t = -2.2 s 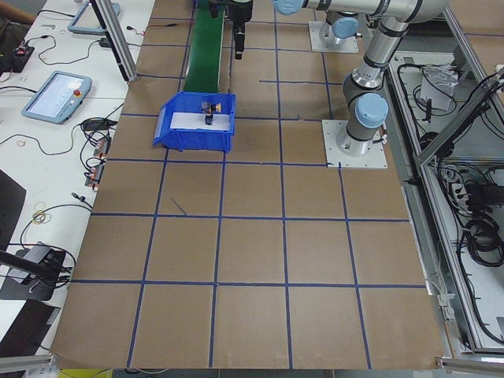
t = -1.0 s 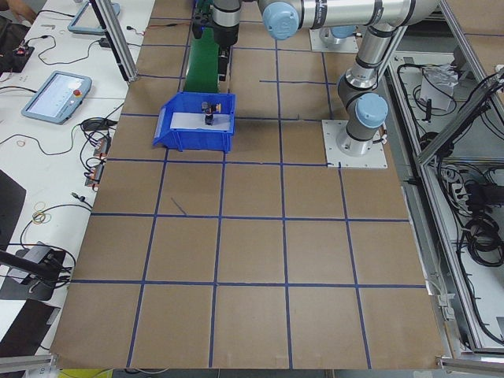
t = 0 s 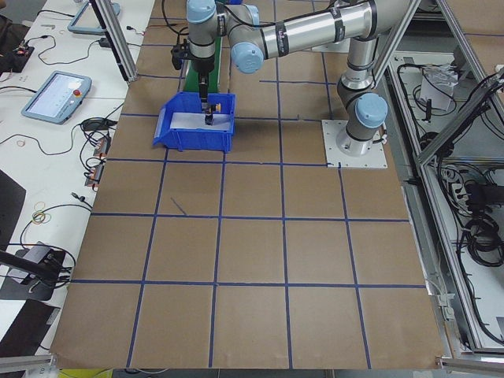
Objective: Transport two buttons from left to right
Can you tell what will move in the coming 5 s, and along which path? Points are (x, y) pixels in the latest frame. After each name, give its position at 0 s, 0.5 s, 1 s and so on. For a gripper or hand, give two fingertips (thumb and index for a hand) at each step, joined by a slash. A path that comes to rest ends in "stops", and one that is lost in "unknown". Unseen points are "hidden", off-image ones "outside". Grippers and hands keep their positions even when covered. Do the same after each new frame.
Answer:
yellow push button: (211, 107) (211, 107) (211, 107) (211, 107) (211, 107) (211, 107) (211, 107) (211, 107) (212, 107) (210, 97) (209, 86)
robot's left gripper: (205, 102)/(205, 85) (204, 99)/(203, 82) (204, 107)/(203, 91) (207, 110)/(206, 95) (209, 113)/(207, 98) (209, 115)/(208, 100) (209, 116)/(208, 100) (209, 116)/(209, 102) (209, 114)/(209, 107) (206, 110)/(206, 103) (206, 91)/(206, 85)

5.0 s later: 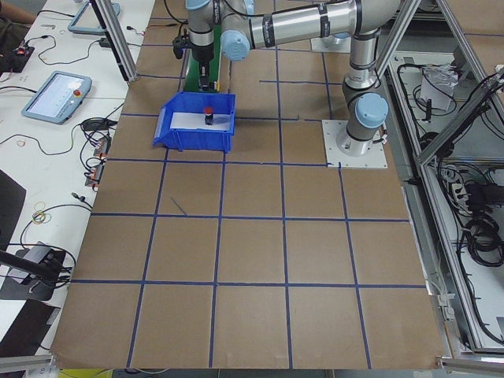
yellow push button: (209, 85) (209, 75) (209, 65) (205, 70) (203, 74) (202, 77) stops
robot's left gripper: (206, 90)/(206, 83) (209, 69)/(209, 63) (206, 70)/(207, 64) (202, 75)/(203, 69) (200, 79)/(200, 73) (199, 82)/(200, 76) (198, 82)/(198, 74) (198, 77)/(199, 63) (206, 70)/(207, 56) (219, 68)/(219, 55) (225, 69)/(224, 55)

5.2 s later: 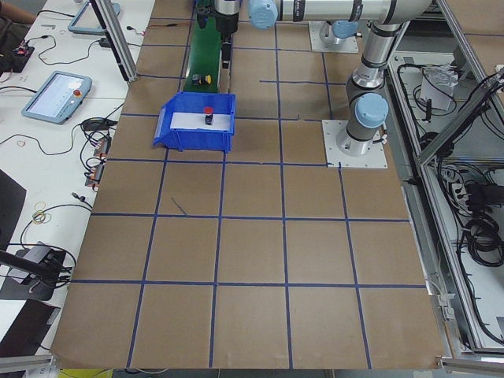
person's hand: outside outside outside outside (79, 5)/(84, 6) (110, 13)/(114, 19) (128, 18)/(131, 27) (128, 19)/(131, 27) (128, 19)/(131, 28) (128, 19)/(131, 28) (106, 11)/(110, 17)
robot's left gripper: (226, 69)/(225, 55) (226, 69)/(225, 56) (225, 70)/(225, 56) (224, 74)/(223, 60) (222, 78)/(222, 64) stops

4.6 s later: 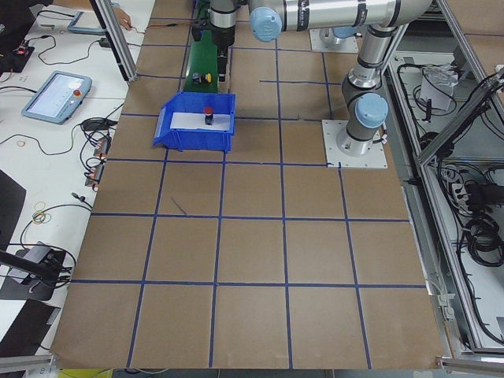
yellow push button: (202, 78) (202, 76) (202, 74) (202, 72) (203, 70) (203, 69) (203, 66) (203, 65) (204, 63) stops
person's hand: (128, 19)/(131, 28) (99, 8)/(104, 13) outside outside outside outside outside outside outside outside outside
robot's left gripper: (222, 82)/(223, 67) (223, 81)/(223, 67) (223, 81)/(223, 66) (225, 77)/(225, 63) (227, 76)/(228, 61) (227, 76)/(228, 61) (231, 69)/(232, 55) (228, 79)/(232, 65) (229, 85)/(229, 69) (229, 78)/(229, 63) (228, 76)/(229, 61)

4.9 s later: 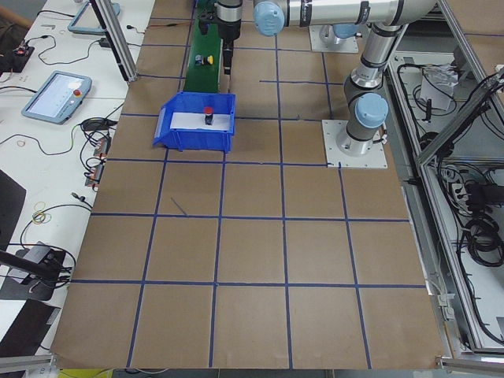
yellow push button: (204, 60) (204, 58) (205, 56) (205, 55) (205, 53) (205, 51) (205, 50) (205, 48) (206, 46) stops

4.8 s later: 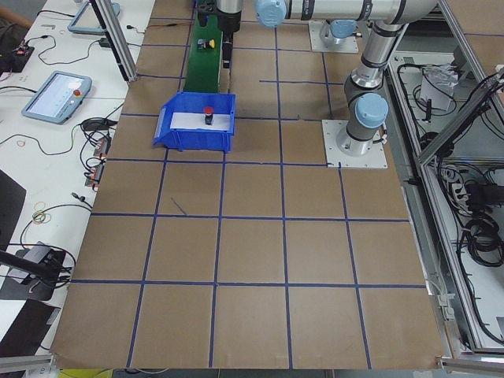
yellow push button: (206, 43) (206, 42) (206, 40) (206, 38) (207, 37) (207, 35) hidden hidden hidden hidden (208, 27)
robot's left gripper: (227, 69)/(227, 54) (227, 69)/(227, 55) (227, 69)/(227, 55) (227, 68)/(228, 54) (227, 69)/(228, 54) (227, 69)/(228, 54) (223, 71)/(224, 56) (210, 85)/(213, 71) (193, 104)/(196, 88) (197, 113)/(199, 97) (203, 116)/(204, 102)
robot's right gripper: outside outside outside outside (200, 8)/(203, 0) (200, 18)/(202, 10) stops

